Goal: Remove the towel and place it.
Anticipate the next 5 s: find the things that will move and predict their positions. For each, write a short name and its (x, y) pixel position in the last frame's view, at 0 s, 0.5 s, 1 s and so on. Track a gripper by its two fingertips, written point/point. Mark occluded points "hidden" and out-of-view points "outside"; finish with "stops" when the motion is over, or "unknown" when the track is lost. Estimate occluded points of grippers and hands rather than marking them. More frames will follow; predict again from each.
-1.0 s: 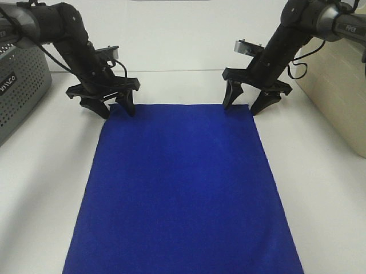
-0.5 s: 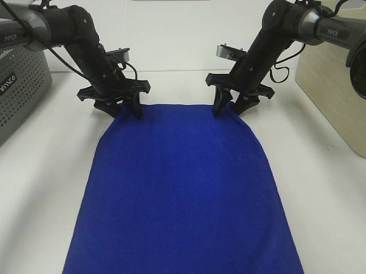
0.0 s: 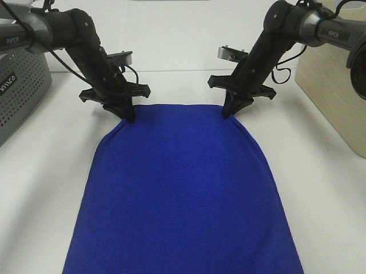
blue towel: (182, 198) (183, 195) (184, 182) (184, 176) (181, 175) (181, 174) (180, 178) (180, 182) stops
left gripper: (130, 121)/(133, 121) (127, 112)/(131, 113) (127, 80)/(131, 80) (129, 66)/(133, 65) (131, 64)/(135, 63) (133, 67)/(137, 66) (135, 73)/(139, 72) (135, 72)/(139, 71) (136, 77)/(144, 75) outside outside
right gripper: (224, 117)/(228, 116) (227, 103)/(231, 103) (226, 71)/(229, 72) (225, 57)/(228, 58) (224, 55)/(228, 56) (223, 56)/(227, 56) (222, 68)/(226, 69) (219, 66)/(225, 66) (213, 60)/(225, 56) outside outside

